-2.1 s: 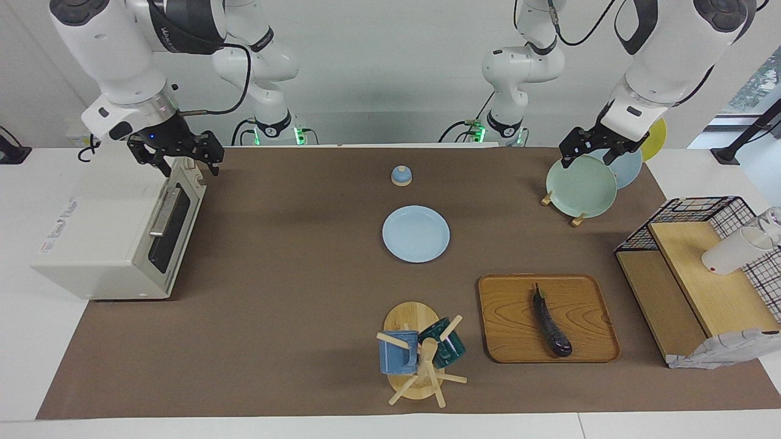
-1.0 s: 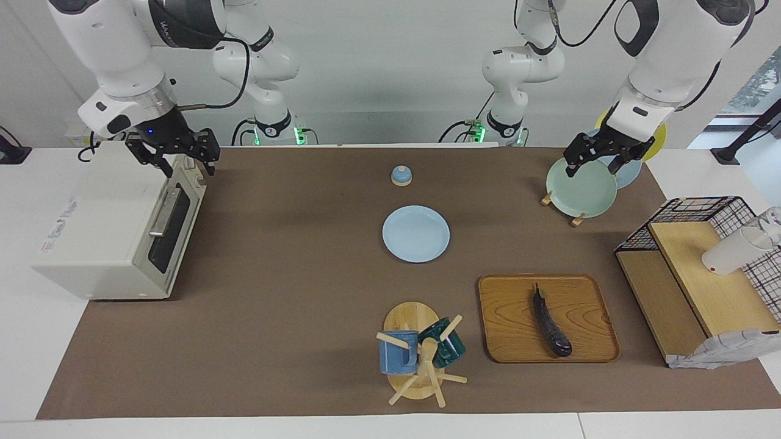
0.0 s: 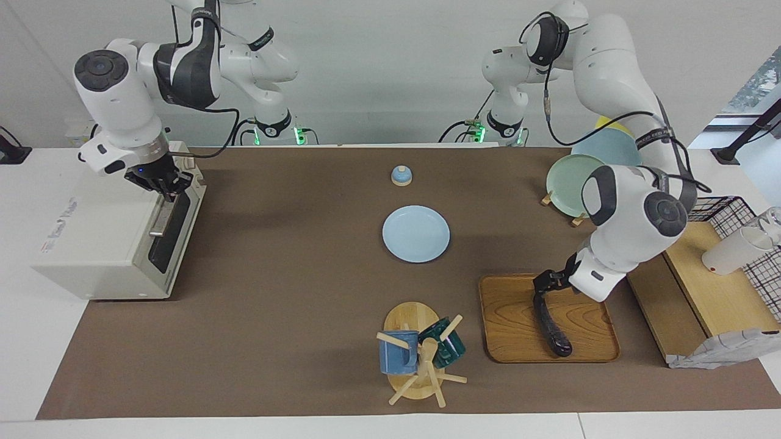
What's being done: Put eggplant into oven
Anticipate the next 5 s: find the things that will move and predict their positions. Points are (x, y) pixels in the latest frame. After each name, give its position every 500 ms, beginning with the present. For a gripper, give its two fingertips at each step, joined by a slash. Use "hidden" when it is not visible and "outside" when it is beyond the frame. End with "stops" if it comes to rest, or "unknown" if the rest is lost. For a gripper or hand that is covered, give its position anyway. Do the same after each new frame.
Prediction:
dark purple eggplant: (550, 324) (550, 324) (550, 324) (550, 324) (551, 316) (543, 277) (480, 226) (450, 233) (425, 236) (413, 234) (410, 233)
oven door with glass window: (172, 228) (172, 228) (174, 228) (180, 229) (194, 233) (203, 238) (208, 242) stops
robot's left gripper: (542, 293)/(576, 290) (526, 314)/(561, 313) (526, 311)/(561, 311) (527, 312)/(558, 312) (538, 311)/(548, 311) (531, 254)/(541, 254) (459, 212)/(469, 212) (425, 225)/(433, 225) (415, 226)/(424, 226) (430, 219)/(464, 220) (545, 213)/(582, 212)
robot's right gripper: (170, 199)/(171, 199) (162, 207)/(163, 207) (160, 211)/(160, 211) (186, 214)/(186, 214) (224, 232)/(225, 232) (236, 240)/(236, 240) (244, 247)/(245, 247) (275, 241)/(276, 241) (287, 235)/(295, 236) (288, 235)/(302, 235) (367, 212)/(375, 212)

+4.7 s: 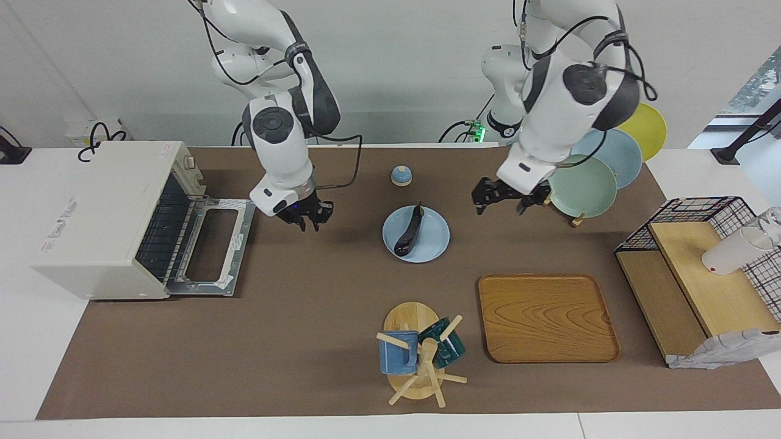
dark purple eggplant: (410, 233) (410, 233) (410, 233) (410, 233) (411, 233) (403, 229) (368, 228) (279, 233) (195, 233) (167, 233) (160, 233)
light blue plate: (416, 233) (416, 233) (416, 233) (416, 233) (416, 233) (409, 229) (375, 228) (288, 231) (207, 231) (177, 232) (169, 233)
robot's left gripper: (483, 213)/(519, 213) (555, 208)/(592, 206) (548, 187)/(585, 186) (550, 175)/(588, 174) (554, 170)/(594, 168) (558, 177)/(597, 176) (561, 170)/(600, 169) stops
robot's right gripper: (306, 228)/(318, 228) (412, 209)/(421, 209) (456, 217)/(466, 216) (444, 223)/(461, 221) (442, 226)/(454, 225) (445, 225)/(446, 225) (413, 223)/(413, 223) (312, 237)/(313, 237) (241, 229)/(242, 230) (212, 226)/(213, 226) (206, 230)/(207, 230)

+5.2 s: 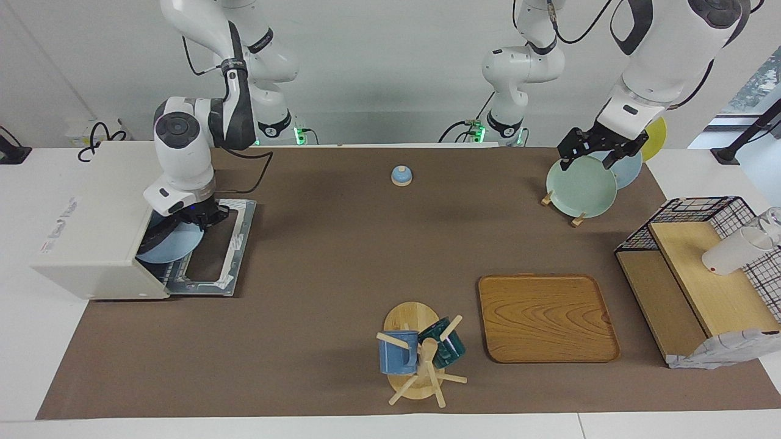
light blue plate: (167, 233) (170, 237) (172, 238) (172, 238) (172, 238) (172, 238) (171, 237) (165, 236) (154, 234) (144, 233) (140, 233)
oven door with glass window: (212, 246) (212, 246) (212, 246) (212, 246) (212, 246) (212, 246) (212, 245) (206, 241) (194, 234) (179, 229) (172, 228)
robot's right gripper: (203, 229)/(204, 230) (203, 231)/(206, 231) (219, 231)/(222, 231) (251, 242)/(251, 242) (258, 250)/(259, 250) (252, 252)/(252, 252) (248, 251)/(248, 251) (240, 243)/(241, 243) (215, 228)/(215, 228) (183, 217)/(183, 217) (171, 198)/(172, 198)

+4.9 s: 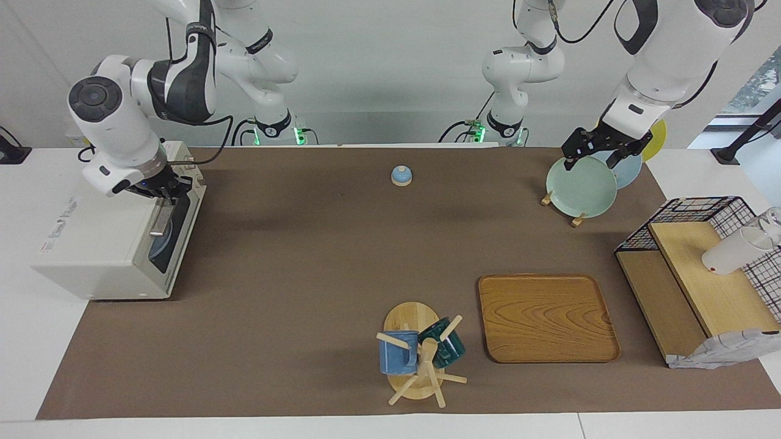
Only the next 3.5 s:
robot's right gripper: (171, 202)/(172, 202) (182, 192)/(192, 191) (167, 185)/(208, 182) (172, 183)/(215, 179) (171, 185)/(214, 181) (164, 183)/(208, 179) stops

